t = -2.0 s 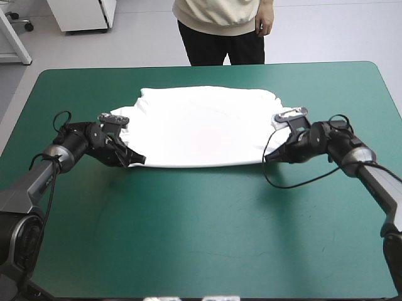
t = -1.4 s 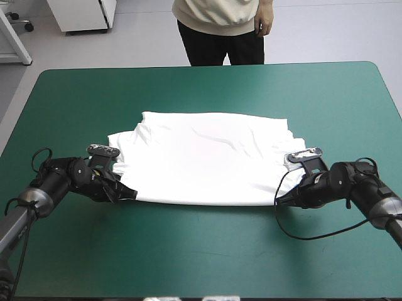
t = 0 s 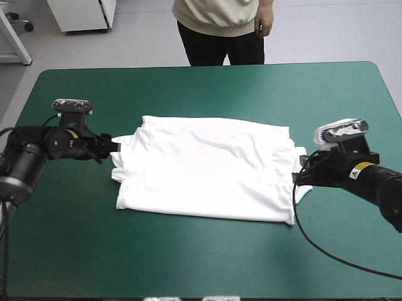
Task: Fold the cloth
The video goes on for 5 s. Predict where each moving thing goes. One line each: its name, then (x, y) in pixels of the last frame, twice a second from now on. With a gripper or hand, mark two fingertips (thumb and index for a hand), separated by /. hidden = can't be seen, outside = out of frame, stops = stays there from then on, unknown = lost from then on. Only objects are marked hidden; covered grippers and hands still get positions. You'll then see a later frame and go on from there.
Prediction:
left gripper: (120, 148)/(111, 137) (114, 144)/(117, 133) (117, 140)/(120, 132) (121, 135)/(123, 130) (138, 130)/(139, 127) (171, 145)/(173, 141) (194, 155)/(188, 141) (181, 136)/(176, 121) (166, 131)/(162, 117) (157, 130)/(153, 115) (150, 127)/(146, 113)
right gripper: (293, 179)/(300, 160) (293, 178)/(301, 159) (293, 178)/(301, 160) (293, 179)/(300, 160) (293, 179)/(300, 160) (293, 181)/(300, 162) (303, 171)/(317, 156) (296, 159)/(309, 149) (290, 154)/(301, 157) (282, 156)/(289, 159) (273, 158)/(274, 156)

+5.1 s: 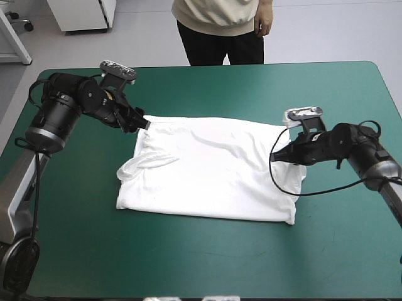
left gripper: (148, 127)/(144, 112) (148, 130)/(143, 115) (143, 155)/(137, 141) (141, 182)/(135, 169) (146, 201)/(137, 193) (150, 202)/(143, 199) (150, 203)/(148, 199) (150, 204)/(151, 199) (145, 207)/(147, 202) (145, 193)/(147, 188) (149, 166)/(151, 162)
right gripper: (271, 159)/(270, 156) (240, 174)/(239, 170) (262, 181)/(267, 170) (275, 197)/(285, 182) (277, 214)/(287, 201) (280, 221)/(296, 205) (272, 221)/(285, 211) (265, 220)/(270, 215) (270, 228)/(269, 223) (276, 223)/(276, 218) (280, 207)/(279, 202)

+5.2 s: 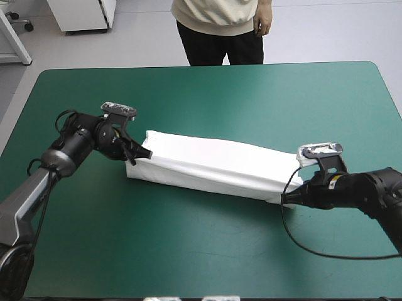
white cloth: (214, 168) (217, 165) (217, 163) (217, 163) (217, 163) (217, 163) (217, 163) (217, 163) (216, 160) (203, 152) (183, 148)
left gripper: (150, 157)/(152, 152) (164, 135)/(163, 130) (167, 132)/(158, 123) (181, 124)/(176, 113) (218, 155)/(210, 141) (222, 162)/(224, 158) (222, 162)/(224, 158) (222, 162)/(224, 158) (223, 159)/(225, 155) (200, 139)/(200, 133) (115, 109)/(98, 84)
right gripper: (281, 201)/(281, 196) (283, 166)/(283, 162) (280, 150)/(284, 147) (319, 144)/(337, 132) (336, 154)/(355, 143) (305, 168)/(295, 161) (291, 170)/(287, 160) (279, 170)/(280, 160) (283, 159)/(282, 153) (252, 135)/(252, 130) (189, 119)/(189, 115)

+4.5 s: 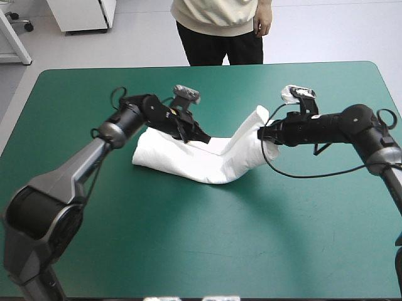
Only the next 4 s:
white cloth: (205, 152) (184, 148) (182, 149) (180, 151) (179, 152) (179, 152) (224, 149) (319, 149) (355, 159)
left gripper: (209, 142)/(210, 138) (117, 109)/(101, 85) (112, 114)/(95, 89) (109, 119)/(92, 95) (107, 122)/(90, 99) (108, 123)/(91, 99) (109, 124)/(93, 101) (110, 127)/(95, 104) (109, 129)/(94, 106)
right gripper: (258, 136)/(258, 132) (191, 120)/(191, 115) (180, 119)/(183, 111) (170, 118)/(178, 108) (177, 129)/(186, 117) (207, 151)/(208, 141) (246, 145)/(244, 139) (327, 133)/(330, 134) (361, 134)/(371, 145)
human hand: (256, 33)/(257, 36) (256, 33)/(257, 36) (257, 32)/(259, 35) (259, 30)/(261, 34) (266, 27)/(267, 30) (286, 27)/(287, 30) (310, 36)/(311, 39) (324, 37)/(326, 40) (329, 38)/(330, 41)

